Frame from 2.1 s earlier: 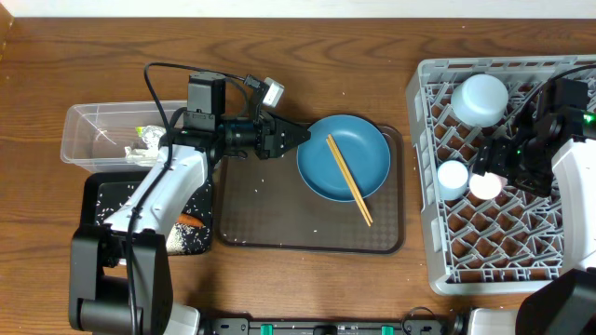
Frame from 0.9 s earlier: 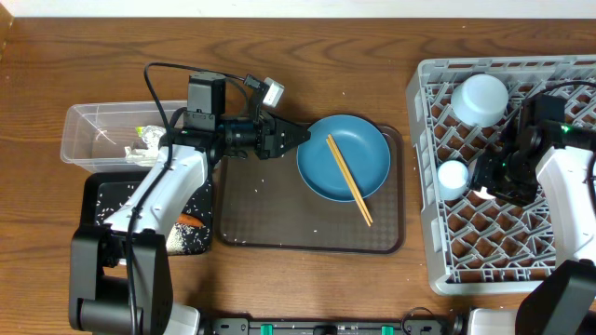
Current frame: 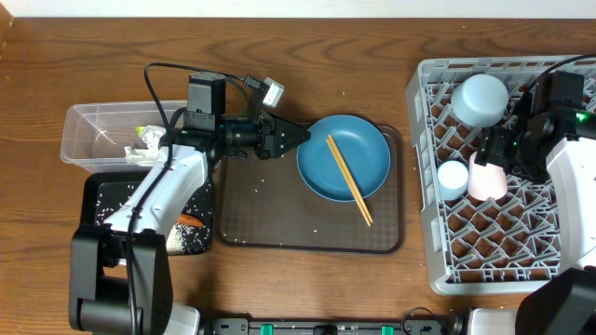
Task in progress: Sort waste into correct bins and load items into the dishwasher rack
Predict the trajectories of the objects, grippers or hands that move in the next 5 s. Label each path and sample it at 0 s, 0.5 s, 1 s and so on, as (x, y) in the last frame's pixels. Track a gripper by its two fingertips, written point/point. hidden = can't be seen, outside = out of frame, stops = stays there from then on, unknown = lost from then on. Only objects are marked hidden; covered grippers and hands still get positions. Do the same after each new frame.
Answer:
pink cup: (487, 176) (487, 176) (487, 178) (486, 184) (487, 184) (488, 184) (498, 166) (521, 155) (514, 154) (508, 154) (507, 156)
robot's right gripper: (478, 156)/(514, 168) (478, 139)/(515, 152) (463, 149)/(493, 158) (471, 169)/(502, 177) (470, 179)/(502, 189) (473, 180)/(501, 190) (489, 158)/(518, 170) (511, 148)/(539, 163) (508, 138)/(535, 153) (500, 150)/(526, 164) (495, 148)/(537, 170)

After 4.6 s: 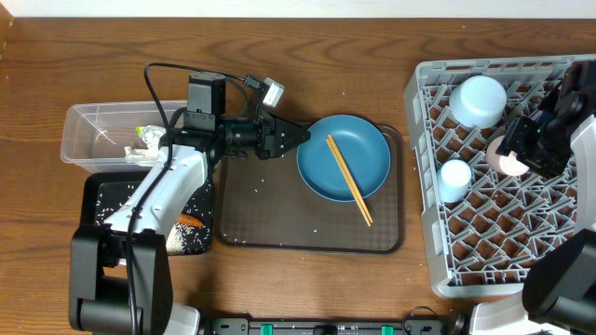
robot's left gripper: (303, 129)/(309, 134) (303, 129)/(309, 134) (299, 126)/(306, 131) (273, 127)/(286, 126) (254, 126)/(272, 122) stops
robot's right gripper: (499, 151)/(525, 165) (495, 149)/(537, 171) (468, 143)/(501, 159) (390, 138)/(417, 136) (348, 153)/(371, 144) (348, 168)/(364, 162) (340, 176)/(354, 170) (343, 175)/(353, 171) (347, 175)/(352, 173) (346, 176)/(354, 173) (349, 176)/(360, 171)

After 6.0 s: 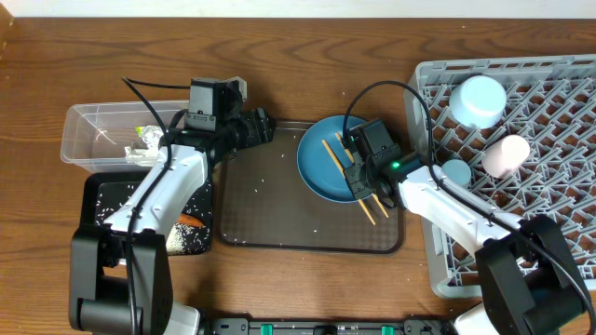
wooden chopstick: (362, 175) (403, 166) hidden hidden (493, 181) (493, 179) (491, 177) (485, 177) (477, 180) (469, 184) (468, 185)
robot's right gripper: (359, 173)/(359, 173) (378, 161)/(379, 160) (490, 167)/(491, 167) (500, 177)/(500, 177) (491, 184)/(491, 184) (490, 180)/(491, 180) (488, 173)/(489, 173) (476, 176)/(476, 176) (465, 174)/(494, 172) (439, 141)/(462, 141) (360, 151)/(380, 144)

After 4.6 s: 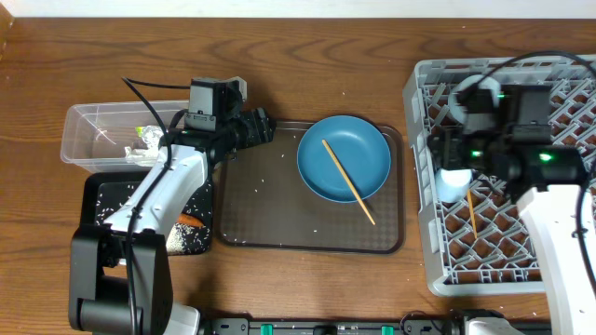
wooden chopstick: (349, 182) (349, 182) (349, 182) (365, 178) (430, 175) (447, 175) (465, 175) (476, 175) (480, 175) (483, 173) (477, 173)
robot's right gripper: (424, 141)/(444, 139) (348, 159)/(369, 151) (338, 184)/(352, 178) (346, 176)/(346, 176) (447, 176)/(448, 176) (478, 180)/(479, 180) (471, 181)/(472, 181) (475, 177)/(476, 177) (480, 175)/(481, 175) (483, 175)/(484, 175) (471, 174)/(472, 174)

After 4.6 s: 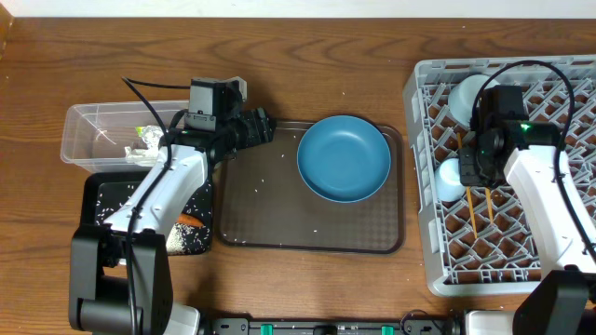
wooden chopstick: (483, 173) (476, 173) (469, 181) stops
blue plate: (344, 158) (344, 158) (344, 158) (344, 158) (344, 158) (344, 158) (344, 158) (346, 157) (350, 156) (361, 143) (410, 122)
robot's right gripper: (481, 174)/(482, 174) (467, 174)/(477, 173) (466, 173)/(486, 171) (448, 147)/(462, 146) (372, 150)/(389, 146) (380, 166)/(400, 164) (334, 172)/(359, 165) (300, 183)/(323, 171) (308, 183)/(311, 181) (302, 167)/(302, 167) (365, 140)/(365, 140)

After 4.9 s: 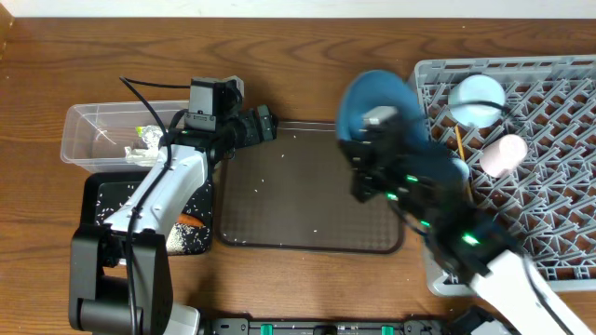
blue plate: (382, 121) (521, 128) (551, 110) (554, 112) (555, 127) (569, 113) (561, 104) (548, 103) (545, 106) (559, 110) (563, 112)
robot's right gripper: (342, 142)/(342, 142) (472, 147)/(472, 147) (506, 121)/(506, 121) (540, 116)/(540, 116) (554, 123)/(554, 123) (578, 105)/(578, 105) (564, 101)/(564, 101) (552, 94)/(552, 94) (548, 98)/(548, 98) (564, 103)/(564, 103) (583, 98)/(583, 98)

